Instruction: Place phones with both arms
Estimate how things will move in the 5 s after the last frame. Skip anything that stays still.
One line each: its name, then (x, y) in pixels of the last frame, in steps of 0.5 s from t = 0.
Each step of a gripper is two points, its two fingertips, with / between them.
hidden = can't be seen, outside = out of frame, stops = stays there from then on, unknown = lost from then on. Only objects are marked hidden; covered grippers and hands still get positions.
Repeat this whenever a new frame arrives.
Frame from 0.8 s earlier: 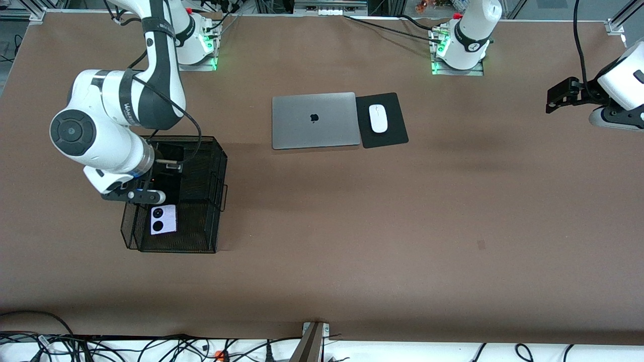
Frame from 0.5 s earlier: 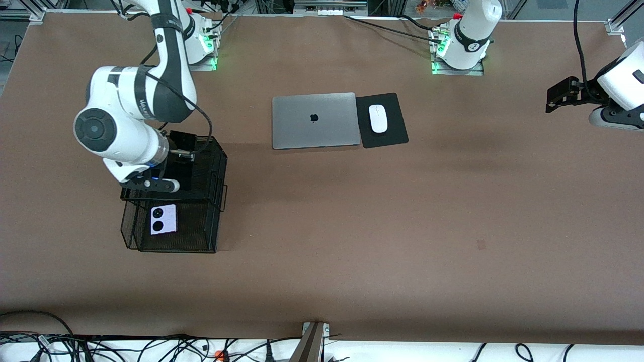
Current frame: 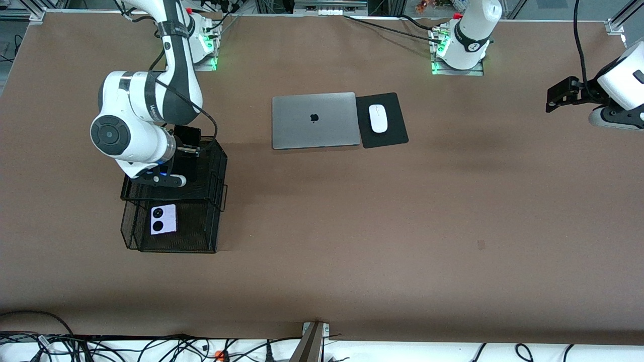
black smartphone: (185, 152) (188, 158) (190, 164) stops
robot's right gripper: (174, 151)/(198, 154) (174, 157)/(199, 160) (178, 160)/(202, 165) (172, 165)/(201, 170) (126, 153)/(156, 161) (95, 148)/(121, 156) (83, 152)/(114, 157) (65, 162)/(102, 164) (78, 160)/(115, 161) (83, 161)/(120, 162) (84, 162)/(121, 163)

